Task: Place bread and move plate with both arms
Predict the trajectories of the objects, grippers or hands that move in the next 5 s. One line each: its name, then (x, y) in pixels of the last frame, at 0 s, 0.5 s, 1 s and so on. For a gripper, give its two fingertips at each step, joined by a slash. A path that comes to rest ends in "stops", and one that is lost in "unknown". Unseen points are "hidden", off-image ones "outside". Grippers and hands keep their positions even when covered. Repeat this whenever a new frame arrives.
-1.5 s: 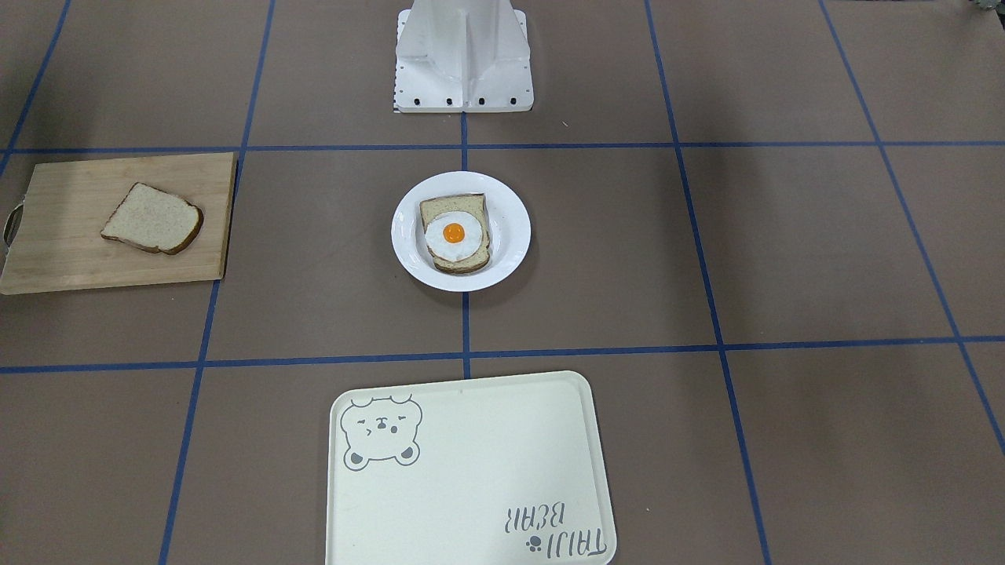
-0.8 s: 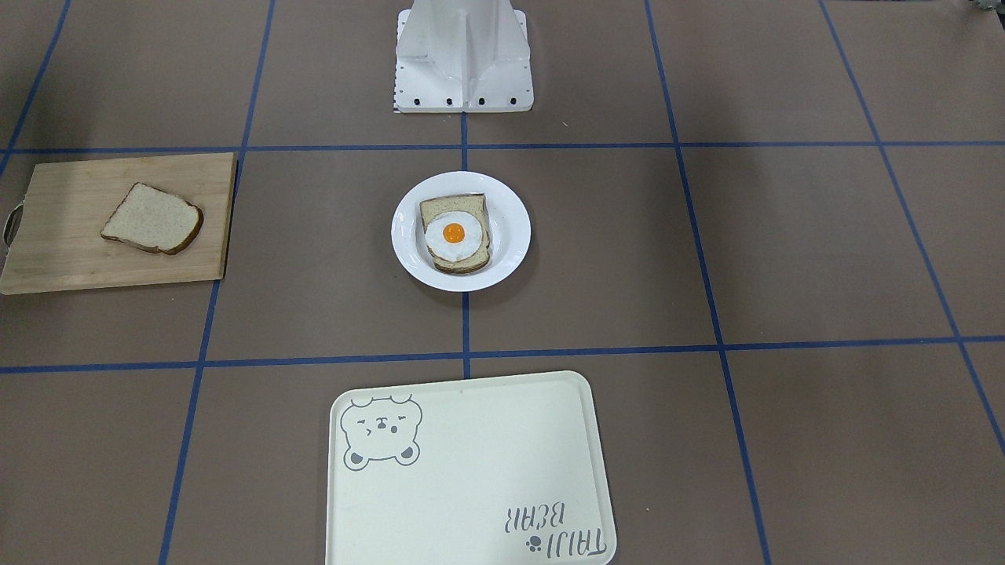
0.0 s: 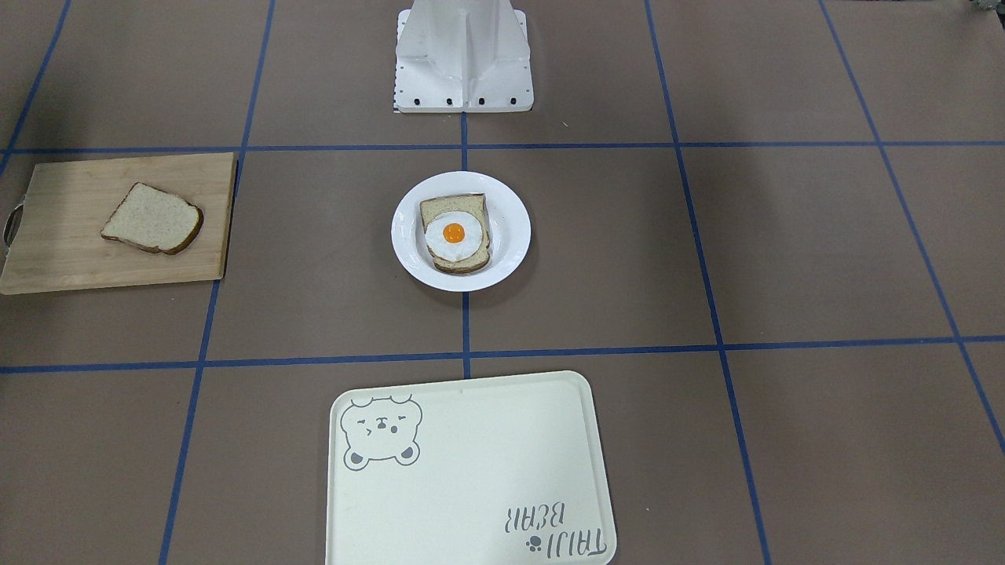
robot's right gripper: outside outside (56, 218)/(13, 220) (116, 210)/(80, 206) (124, 209)/(97, 206) (131, 212)/(105, 209) (137, 219)/(113, 216) (125, 217)/(122, 217) (127, 211)/(123, 210) (127, 204)/(125, 204) (121, 195)/(120, 195)

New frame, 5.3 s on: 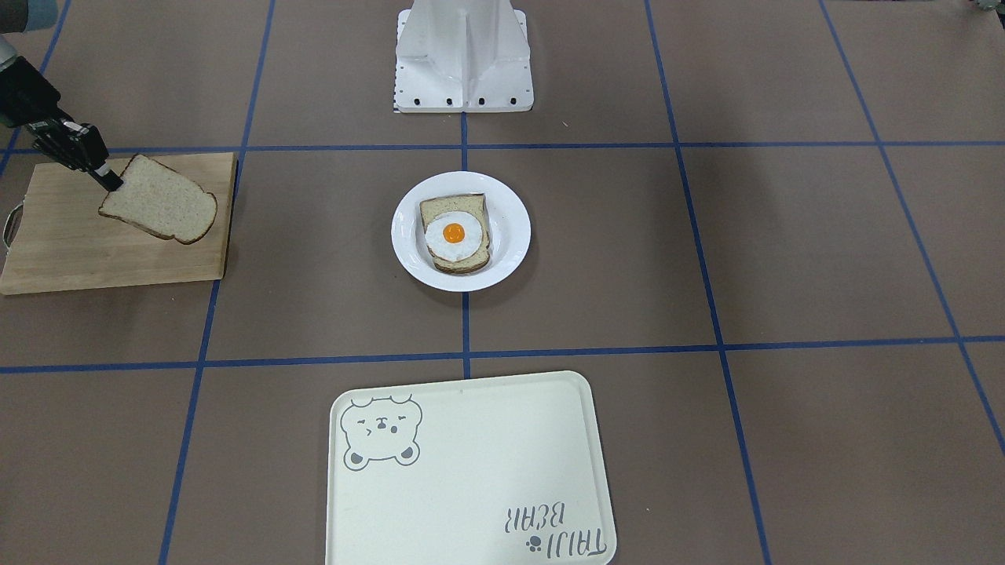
plain bread slice: (159, 199) (245, 211) (332, 223) (419, 235) (445, 232) (450, 234) stops
robot's left gripper: outside outside outside outside outside outside outside (988, 257)/(922, 241) (888, 263)/(821, 260) (663, 216)/(619, 202) (578, 206)/(544, 190)
robot's right gripper: (118, 188)/(117, 188) (156, 197)/(156, 197) (286, 224)/(285, 223) (397, 204)/(396, 203) (431, 199)/(430, 199) (435, 185)/(413, 178) (346, 213)/(289, 197) (167, 279)/(93, 265) (63, 283)/outside outside outside

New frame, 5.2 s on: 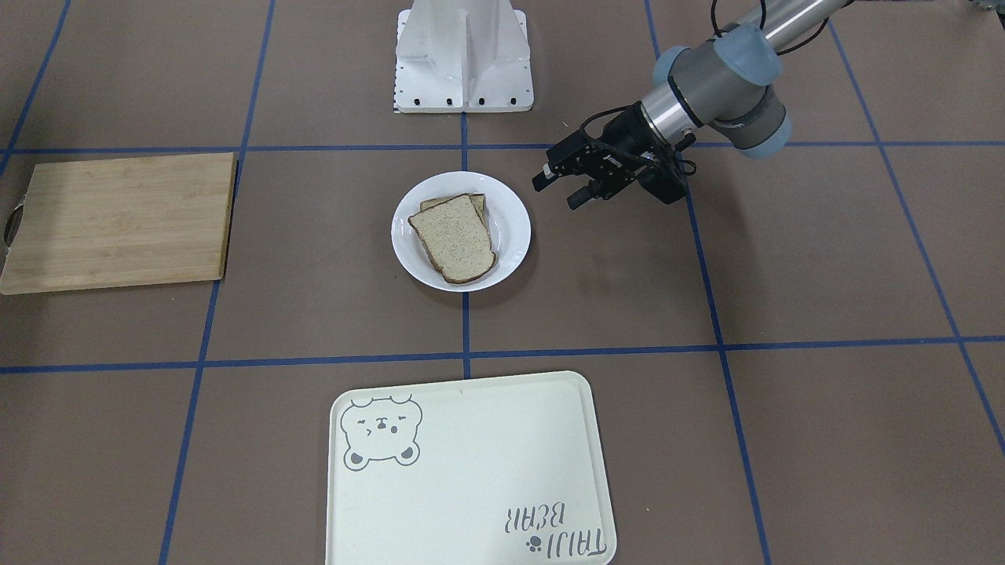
plain bread slice: (452, 239) (451, 239) (448, 240) (424, 237) (401, 234) (407, 281) (441, 373) (474, 465) (493, 516) stops
round white plate: (460, 231) (458, 231) (455, 232) (441, 233) (427, 234) (437, 276) (468, 357) (498, 437) (515, 482) stops
sandwich base bread slice: (455, 232) (453, 232) (450, 232) (434, 233) (419, 234) (427, 276) (456, 355) (485, 435) (501, 478) stops
fried egg: (452, 235) (451, 236) (448, 237) (432, 236) (415, 236) (423, 279) (455, 362) (487, 445) (504, 490) stops
robot's left gripper: (562, 207)/(530, 191) (541, 210)/(516, 198) (509, 204)/(495, 197) (501, 205)/(493, 201) (473, 192)/(472, 191) (462, 213)/(461, 212) (481, 331)/(480, 332) (512, 405)/(511, 407) (542, 367)/(513, 379) (648, 296)/(601, 297) (870, 278)/(797, 265)

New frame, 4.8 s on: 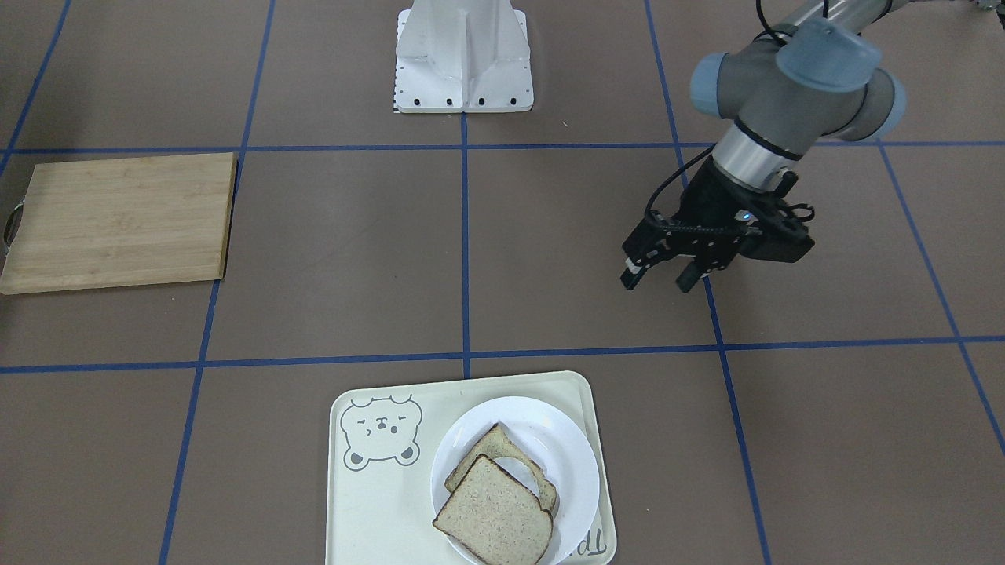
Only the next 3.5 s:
robot's left gripper: (747, 280)/(687, 271) outside/(935, 259) outside outside outside stops

